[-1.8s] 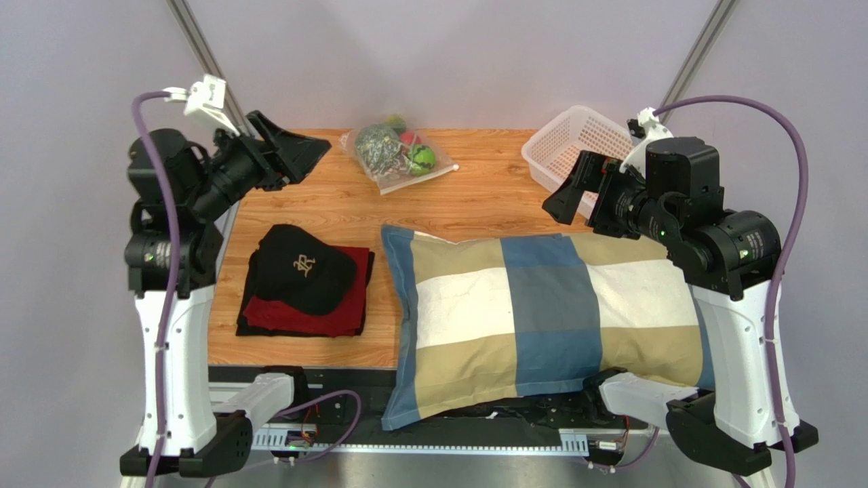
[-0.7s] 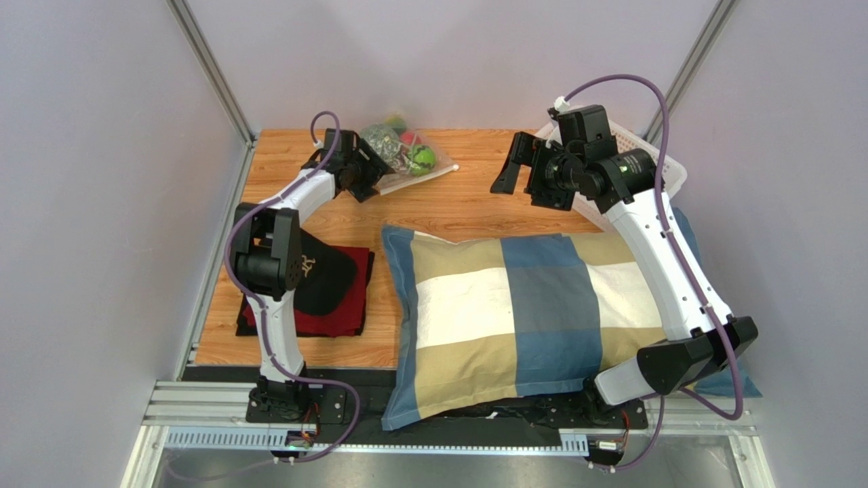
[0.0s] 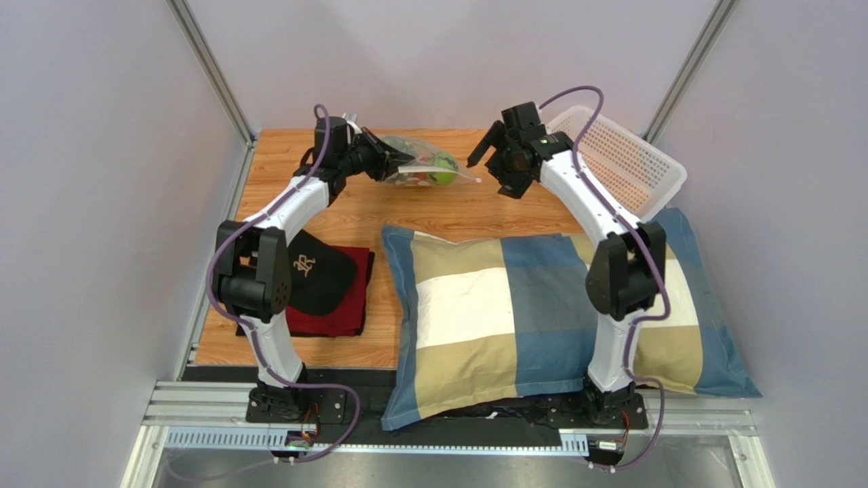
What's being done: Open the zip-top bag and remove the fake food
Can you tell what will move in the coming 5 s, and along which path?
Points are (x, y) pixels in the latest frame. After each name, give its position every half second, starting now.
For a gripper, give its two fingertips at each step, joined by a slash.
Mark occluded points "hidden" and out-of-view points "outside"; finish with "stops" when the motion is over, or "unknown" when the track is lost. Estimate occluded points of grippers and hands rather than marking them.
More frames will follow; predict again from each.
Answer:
clear polka-dot zip-top bag: (423, 163) (424, 175) (418, 181) (429, 202) (434, 207) (440, 207) (437, 208) stops
small bright green toy watermelon: (442, 168) (450, 180) (452, 180) (454, 183) (458, 188) (453, 187) (450, 199) stops
large netted green melon with stem: (400, 160) (405, 173) (399, 182) (414, 206) (422, 214) (432, 217) (428, 219) stops
red toy tomato: (426, 171) (434, 183) (434, 187) hidden hidden (469, 199) (468, 213) (466, 217) (464, 220) stops
robot's left gripper: (415, 159)/(415, 159) (425, 163)/(425, 163) (423, 169)/(423, 169) (418, 149)/(433, 155) (447, 163)/(463, 177) (458, 173)/(458, 173) (452, 185)/(452, 185) (453, 185)/(453, 185) (465, 168)/(465, 168) (464, 177)/(464, 177) (463, 177)/(463, 177)
robot's right gripper: (470, 166)/(499, 190) (474, 172)/(482, 184) (476, 183)/(476, 183) (483, 173)/(483, 173) (477, 169)/(477, 169) (460, 152)/(476, 172) (481, 175)/(496, 170) (468, 180)/(468, 179) (462, 183)/(465, 180) (464, 191)/(468, 185) (466, 194)/(466, 194)

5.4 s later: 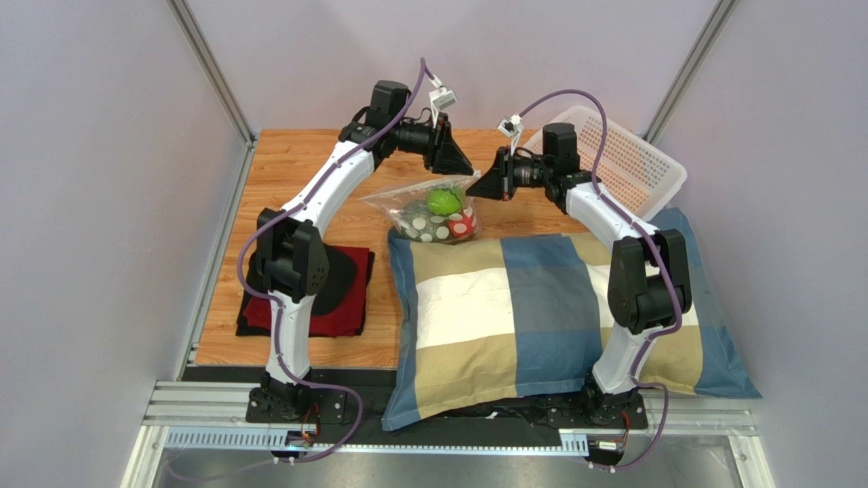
small bright green toy watermelon: (443, 202) (442, 201) (445, 195) (439, 195) (428, 193) stops
red toy tomato: (460, 222) (460, 222) (461, 218) (456, 206) (443, 201) stops
robot's left gripper: (472, 167)/(474, 172) (475, 172)/(477, 176) (469, 175)/(469, 175) (392, 220)/(392, 220) (372, 215)/(383, 217) (404, 176)/(408, 177) (405, 185)/(407, 186) (396, 180)/(399, 181) (395, 190)/(398, 191) (389, 188)/(393, 189) (395, 200)/(395, 200)
robot's right gripper: (465, 192)/(465, 192) (463, 193)/(463, 193) (465, 185)/(465, 185) (461, 172)/(461, 172) (446, 166)/(446, 166) (443, 169)/(443, 169) stops

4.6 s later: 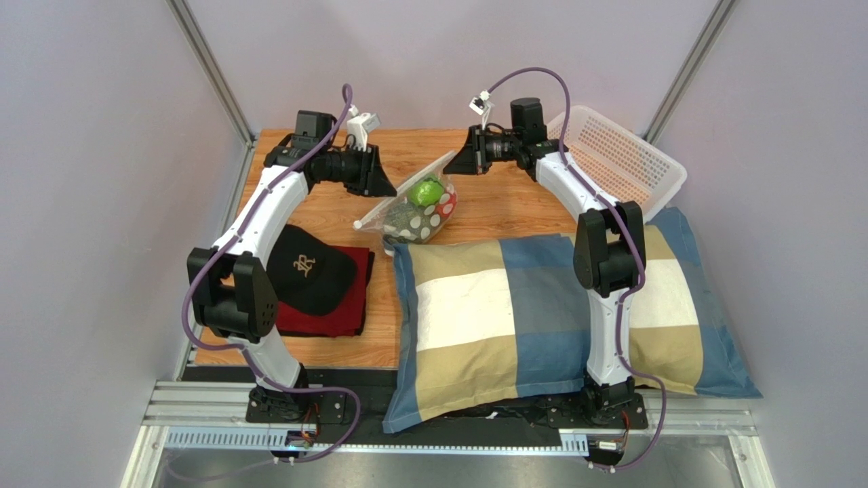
clear polka-dot zip-top bag: (414, 205) (414, 206) (413, 213) (412, 219) (413, 217) stops
small bright green toy watermelon: (426, 191) (424, 189) (426, 196) (429, 204) (427, 203) (428, 203) (434, 207) (440, 216) (444, 226) (444, 222) (449, 180)
robot's left gripper: (391, 191)/(395, 193) (399, 201)/(399, 201) (405, 206)/(405, 206) (408, 202)/(408, 202) (406, 202)/(406, 202) (395, 197)/(395, 197) (401, 190)/(401, 190) (406, 192)/(406, 192) (409, 197)/(409, 197) stops
robot's right gripper: (443, 171)/(443, 171) (433, 168)/(443, 167) (443, 184)/(475, 200) (412, 196)/(441, 214) (414, 200)/(430, 212) (435, 215)/(435, 215) (445, 199)/(451, 198) (418, 208)/(451, 197) (429, 223)/(462, 208) (435, 226)/(456, 218) (420, 176)/(449, 173)

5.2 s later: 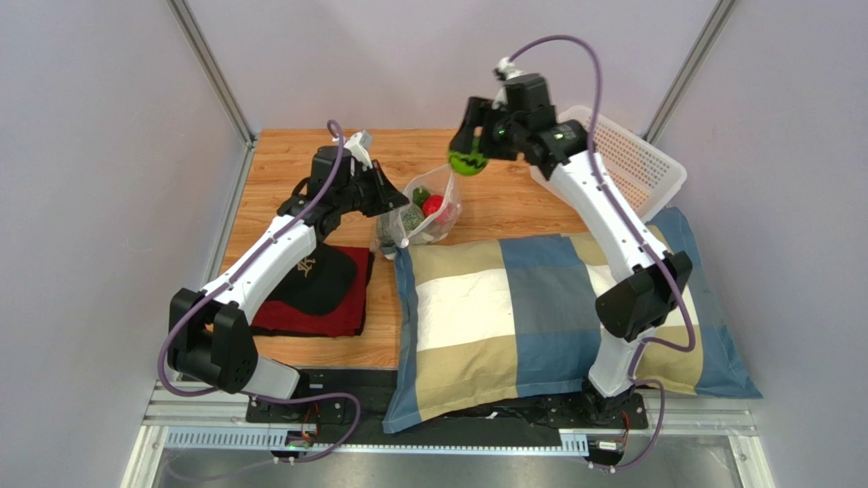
clear polka-dot zip-top bag: (420, 211) (420, 207) (428, 201) (436, 198) (437, 198) (437, 199) (434, 202) (430, 198) (427, 195) (425, 197) (418, 195)
small bright green toy watermelon: (468, 157) (574, 144) (584, 172) (593, 177) (608, 168) (623, 171) (629, 175) (628, 176) (628, 176) hidden (628, 176)
large netted green melon with stem: (406, 224) (404, 222) (410, 220) (423, 220) (425, 220) (426, 220) (425, 218) (423, 207) (428, 186) (434, 145) (542, 124)
red toy tomato: (434, 206) (435, 205) (443, 202) (458, 206) (460, 206) (461, 207) (460, 209) (457, 198) hidden (418, 224) (406, 218)
dark green and orange toy fruit: (419, 198) (418, 197) (427, 191) (441, 194) (442, 194) (442, 195) (441, 196) hidden hidden (439, 206) (428, 204)
robot's left gripper: (408, 200)/(408, 200) (408, 189)/(408, 189) (419, 167)/(419, 167) (422, 164)/(422, 164) (423, 165)/(423, 165) (424, 166)/(424, 166) (423, 170)/(423, 170) (419, 168)/(419, 168) (412, 163)/(412, 163) (404, 165)/(404, 165) (398, 163)/(398, 163)
robot's right gripper: (454, 146)/(483, 150) (568, 132)/(594, 145) (576, 163)/(601, 175) (575, 156)/(609, 172) (467, 162)/(485, 165) (435, 182)/(448, 186) (434, 186)/(446, 190) (427, 180)/(428, 181) (423, 166)/(423, 166) (445, 106)/(445, 106) (562, 82)/(563, 83)

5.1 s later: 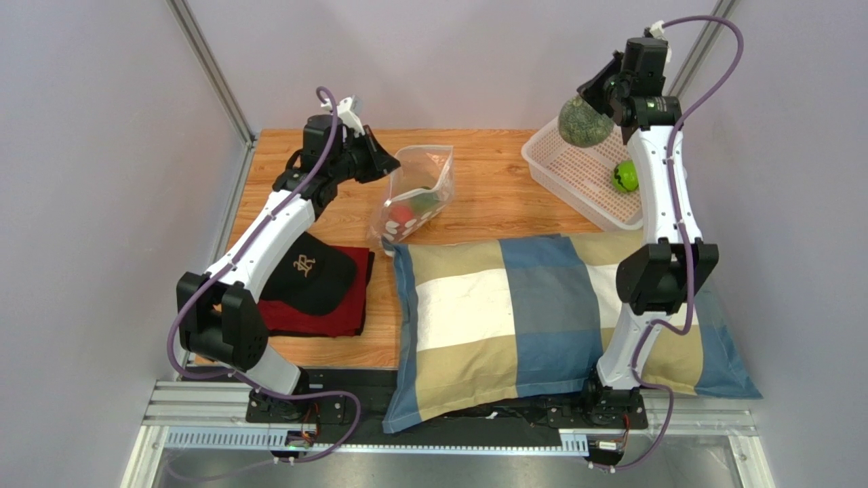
clear polka-dot zip-top bag: (415, 194) (414, 182) (422, 183) (423, 188) (423, 195) (420, 204) (410, 208) stops
large netted green melon with stem: (586, 121) (577, 161) (578, 153) stops
red toy tomato: (401, 216) (400, 202) (408, 205) (411, 209) (411, 212) (406, 216) (391, 220) (382, 222) (380, 221) (388, 219) (391, 217)
dark green and orange toy fruit: (423, 203) (419, 191) (428, 192) (432, 196) (432, 200) (426, 203) (405, 200) (386, 197) stops
robot's left gripper: (398, 163)/(398, 163) (400, 147)/(400, 147) (409, 146)/(409, 146) (410, 156)/(410, 156) (410, 161)/(410, 161) (415, 168)/(415, 168) (417, 173)/(417, 173) (374, 175)/(374, 175) (367, 219)/(367, 219) (376, 227)/(376, 227) (377, 220)/(377, 220)
robot's right gripper: (581, 90)/(581, 91) (586, 134)/(588, 136) (577, 137)/(607, 155) (451, 151)/(459, 152) (424, 180)/(427, 181) (411, 187)/(412, 188) (412, 188)/(416, 192) (406, 197)/(423, 208) (397, 202)/(415, 212) (390, 210)/(410, 220) (387, 208)/(409, 218)

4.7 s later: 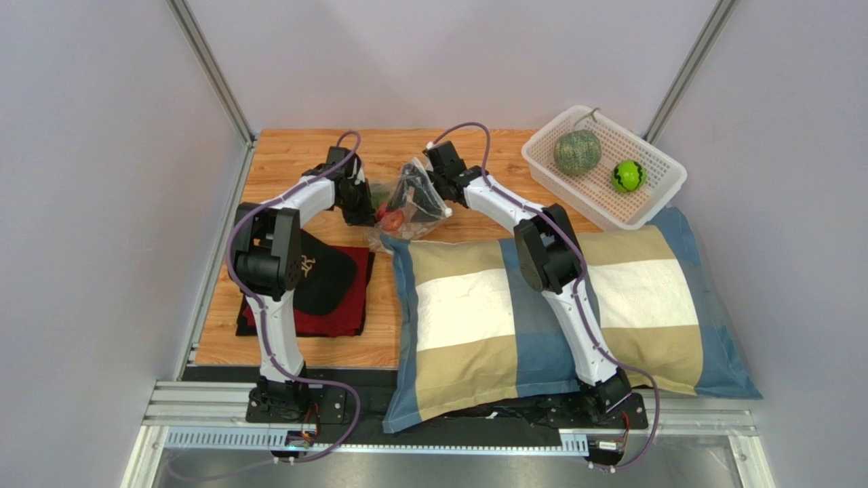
clear polka-dot zip-top bag: (408, 205) (407, 204) (408, 202) (433, 185) (441, 181) (442, 185) (443, 190) (441, 191) (442, 193) (447, 189) (450, 187)
red toy tomato: (391, 218) (391, 216) (400, 217) (425, 193) (433, 187) (433, 187) (434, 187) (434, 189) (434, 190) (434, 181) (434, 175)
robot's left gripper: (378, 225)/(378, 225) (379, 201)/(379, 201) (388, 208)/(388, 208) (385, 222)/(386, 222) (395, 168)/(403, 165) (419, 146)/(435, 138) (405, 160)/(424, 152) (394, 171)/(419, 160) (388, 165)/(413, 153) (416, 169)/(416, 169) (428, 183)/(428, 183)
robot's right gripper: (388, 210)/(411, 220) (387, 207)/(408, 218) (392, 209)/(405, 217) (418, 188)/(434, 197) (426, 179)/(445, 185) (421, 184)/(442, 186) (425, 179)/(446, 181) (424, 181)/(445, 183) (423, 184)/(444, 186) (424, 181)/(446, 186) (426, 162)/(444, 175)

